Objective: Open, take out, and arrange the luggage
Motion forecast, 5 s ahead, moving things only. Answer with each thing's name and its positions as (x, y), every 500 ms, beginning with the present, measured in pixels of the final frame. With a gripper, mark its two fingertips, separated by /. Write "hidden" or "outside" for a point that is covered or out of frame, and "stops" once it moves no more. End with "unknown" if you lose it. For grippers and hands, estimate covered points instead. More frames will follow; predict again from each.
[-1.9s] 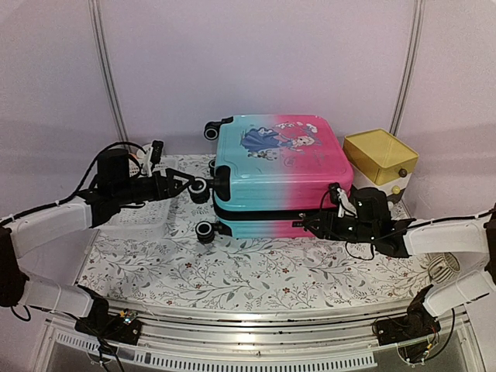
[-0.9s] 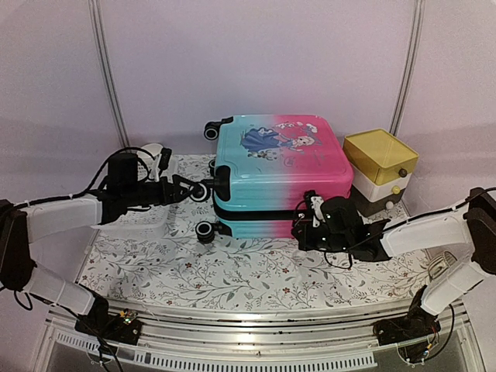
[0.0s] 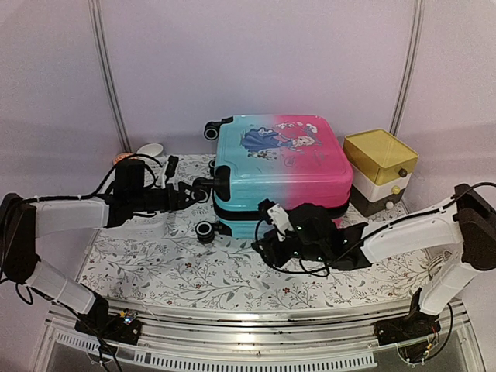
robot's left gripper: (194, 199)/(205, 195) (197, 211)/(209, 210) (195, 209)/(208, 209) (195, 208)/(208, 208) (195, 208)/(208, 208) (196, 208)/(209, 208) (196, 207)/(209, 207) (202, 212)/(214, 212) stops
robot's right gripper: (254, 244)/(266, 235) (303, 213)/(315, 212) (306, 225)/(316, 226) (305, 224)/(315, 226) (304, 224)/(313, 226) (304, 223)/(306, 224) (297, 225)/(297, 225) (250, 235)/(251, 234) (294, 219)/(312, 218) (309, 218)/(323, 222) (295, 222)/(304, 226)

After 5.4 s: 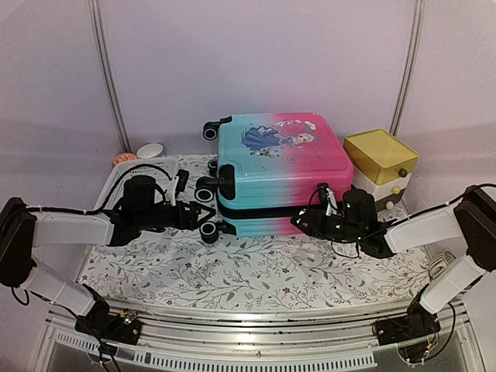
robot's left gripper: (201, 211)/(215, 213) (201, 211)/(215, 213) (203, 212)/(218, 215) (195, 204)/(213, 208) (171, 176)/(190, 176) (186, 167)/(203, 168) (205, 174)/(215, 176) (230, 192)/(238, 198) (230, 206)/(239, 212) (228, 205)/(237, 212) (233, 209)/(240, 213)
robot's right gripper: (293, 219)/(299, 222) (300, 217)/(301, 218) (307, 216)/(314, 217) (306, 200)/(336, 202) (306, 204)/(335, 204) (301, 213)/(328, 213) (304, 212)/(330, 214) (315, 214)/(333, 216) (312, 219)/(323, 221) (314, 221)/(316, 221) (280, 237)/(282, 237)

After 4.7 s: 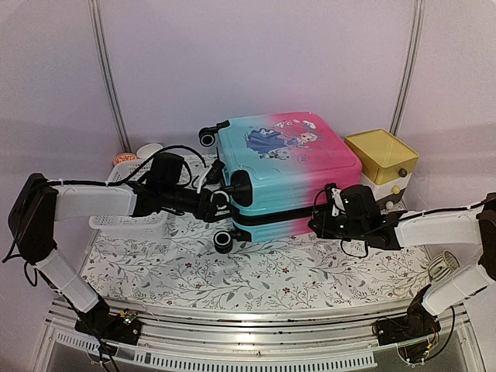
robot's left gripper: (231, 207)/(239, 213) (237, 209)/(244, 213) (238, 207)/(246, 211) (236, 199)/(245, 204) (230, 192)/(242, 199) (217, 182)/(233, 196) (215, 189)/(231, 207) (222, 201)/(233, 216) (224, 202)/(232, 213) (225, 203)/(233, 213) (227, 206)/(235, 215)
robot's right gripper: (308, 225)/(310, 225) (269, 241)/(271, 240) (296, 215)/(304, 213) (311, 218)/(320, 217) (314, 208)/(327, 203) (300, 220)/(317, 211) (278, 237)/(294, 228) (277, 236)/(291, 229) (278, 237)/(292, 231) stops

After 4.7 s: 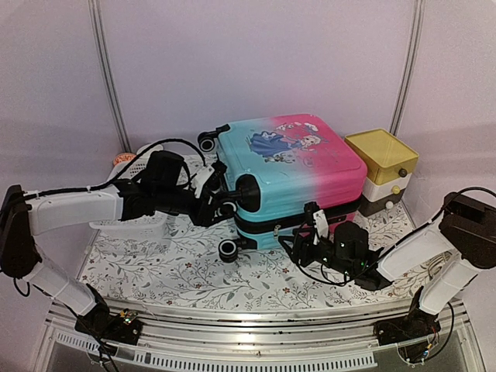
robot's left gripper: (226, 204)/(234, 214) (227, 206)/(235, 215) (228, 208)/(236, 215) (235, 214)/(243, 222) (236, 215)/(244, 223) (241, 218)/(248, 226) (248, 222)/(256, 230) (228, 215)/(241, 232) (220, 245)/(231, 259) (241, 249)/(251, 263) (248, 240)/(261, 252)
robot's right gripper: (279, 238)/(293, 231) (280, 239)/(292, 233) (277, 239)/(287, 233) (282, 240)/(293, 234) (282, 239)/(284, 238) (256, 249)/(258, 247) (244, 255)/(250, 248) (257, 256)/(271, 236) (276, 205)/(292, 188) (280, 194)/(297, 182) (299, 178)/(316, 170)

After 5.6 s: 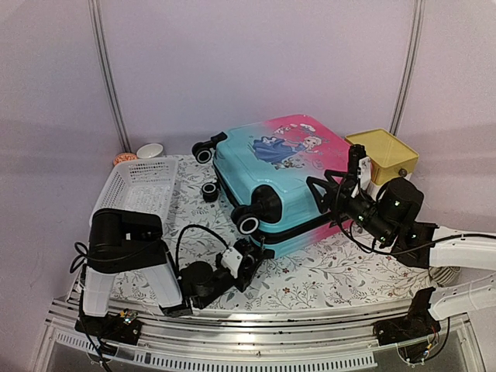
robot's left gripper: (251, 247)/(263, 258) (252, 252)/(263, 263) (251, 251)/(262, 261) (257, 241)/(268, 249) (259, 240)/(260, 240) (251, 243)/(251, 243) (247, 238)/(247, 238) (240, 227)/(240, 227) (215, 204)/(228, 212) (200, 198)/(222, 217) (224, 196)/(238, 218)
robot's right gripper: (308, 179)/(325, 172) (308, 181)/(325, 174) (323, 193)/(339, 191) (313, 210)/(325, 211) (314, 201)/(324, 202) (315, 199)/(325, 198) (315, 198)/(325, 197) (315, 198)/(325, 197) (316, 196)/(328, 195) (328, 172)/(351, 179) (348, 166)/(368, 184)

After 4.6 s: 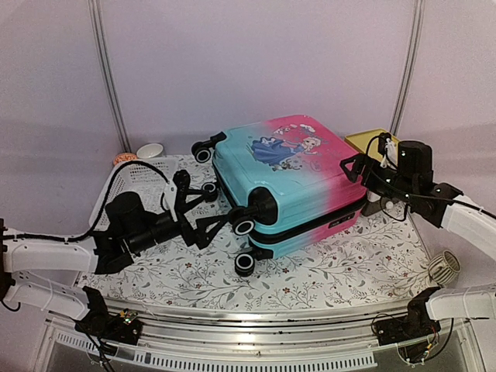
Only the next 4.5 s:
pink and turquoise suitcase: (287, 186) (287, 186) (287, 186) (270, 188) (261, 190) stops
robot's left gripper: (209, 193)/(228, 217) (234, 201)/(245, 223) (248, 214)/(254, 230) (262, 232)/(269, 249) (298, 242)/(309, 258) (319, 224)/(336, 240) (288, 206)/(307, 222) (277, 233)/(293, 239) (277, 235)/(292, 238) (248, 232)/(271, 235)
robot's right gripper: (341, 163)/(363, 175) (346, 164)/(365, 184) (345, 164)/(364, 184) (329, 159)/(350, 176) (317, 155)/(342, 166) (345, 155)/(371, 166) (343, 167)/(369, 177) (330, 177)/(354, 185) (319, 186)/(344, 193) (320, 186)/(345, 193)

